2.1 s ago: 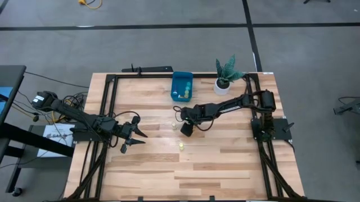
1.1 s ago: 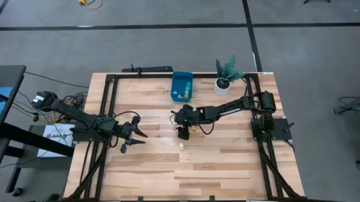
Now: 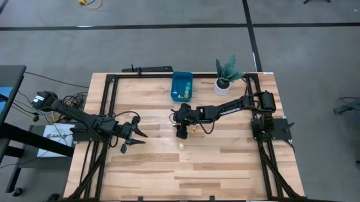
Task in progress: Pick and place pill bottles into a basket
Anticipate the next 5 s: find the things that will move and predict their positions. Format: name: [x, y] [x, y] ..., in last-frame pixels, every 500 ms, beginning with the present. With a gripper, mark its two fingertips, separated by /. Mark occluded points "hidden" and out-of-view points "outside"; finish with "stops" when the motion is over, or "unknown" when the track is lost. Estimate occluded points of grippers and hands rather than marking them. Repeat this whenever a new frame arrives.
robot's right gripper: [173, 126]/[174, 120] [173, 124]/[174, 121] [173, 124]/[174, 121] [171, 119]/[172, 116] [170, 101]/[171, 98] [176, 85]/[177, 83] [175, 87]/[176, 85] [176, 91]/[178, 89] [177, 91]/[178, 88] [177, 94]/[178, 92] [176, 96]/[179, 90]

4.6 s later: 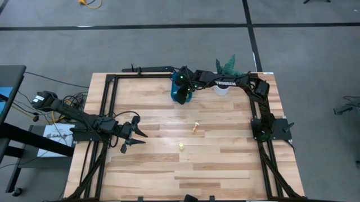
robot's left gripper: [148, 138]/[146, 142] [148, 138]/[146, 142] [148, 138]/[146, 142] [148, 138]/[146, 143] [149, 134]/[148, 139] [149, 130]/[148, 134] [149, 133]/[148, 137] [149, 133]/[148, 137] [148, 135]/[147, 140] [148, 136]/[146, 141] [148, 138]/[145, 143]
robot's right gripper: [177, 95]/[179, 92] [177, 95]/[180, 89] [175, 88]/[178, 81] [192, 111]/[192, 103] [194, 124]/[193, 117] [197, 118]/[196, 111] [193, 116]/[192, 108] [192, 114]/[192, 106] [193, 126]/[193, 118] [196, 133]/[197, 125] [198, 134]/[197, 125]

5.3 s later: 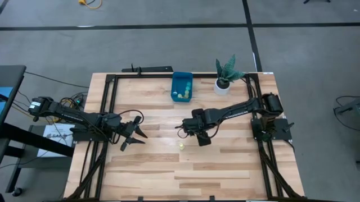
robot's right gripper: [199, 134]/[197, 126] [199, 133]/[195, 125] [199, 130]/[194, 123] [196, 130]/[192, 123] [199, 130]/[194, 124] [197, 129]/[195, 124] [194, 124]/[192, 121] [184, 94]/[182, 90] [181, 78]/[181, 74] [178, 77]/[179, 74] [180, 85]/[180, 82]

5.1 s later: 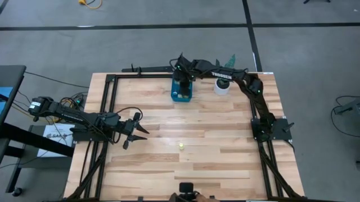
robot's right gripper: [181, 85]/[181, 82] [181, 84]/[181, 81] [181, 84]/[181, 80] [181, 84]/[181, 81] [181, 85]/[181, 81] [182, 89]/[183, 82] [187, 102]/[188, 94] [189, 131]/[190, 122] [187, 145]/[190, 136] [187, 148]/[191, 139] [185, 149]/[185, 140]

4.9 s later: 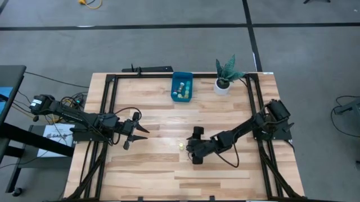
yellow pill bottle: [181, 146] [181, 146] [181, 146] [182, 145] hidden hidden hidden [181, 81] [181, 87] [182, 92] [183, 93]
robot's left gripper: [150, 133]/[148, 138] [150, 133]/[148, 138] [150, 133]/[148, 138] [150, 133]/[148, 138] [150, 133]/[148, 138] [150, 132]/[149, 137] [150, 132]/[149, 137] [150, 129]/[149, 134] [150, 129]/[149, 134] [150, 129]/[149, 134] [146, 124]/[145, 130]
robot's right gripper: [186, 149]/[187, 140] [183, 151]/[183, 142] [181, 150]/[180, 140] [180, 145]/[180, 139] [177, 139]/[177, 135] [170, 115]/[171, 111] [175, 84]/[176, 81] [178, 80]/[179, 77] [178, 83]/[179, 80] [177, 86]/[179, 79] [177, 88]/[179, 80]

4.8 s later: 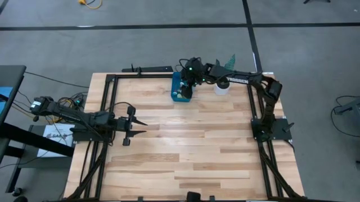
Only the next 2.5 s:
robot's left gripper: [148, 126]/[147, 131] [142, 122]/[141, 128] [140, 119]/[140, 124] stops
robot's right gripper: [179, 88]/[181, 81] [174, 89]/[175, 80] [186, 97]/[186, 87] [202, 107]/[202, 97] [208, 112]/[208, 103] [215, 114]/[214, 104]

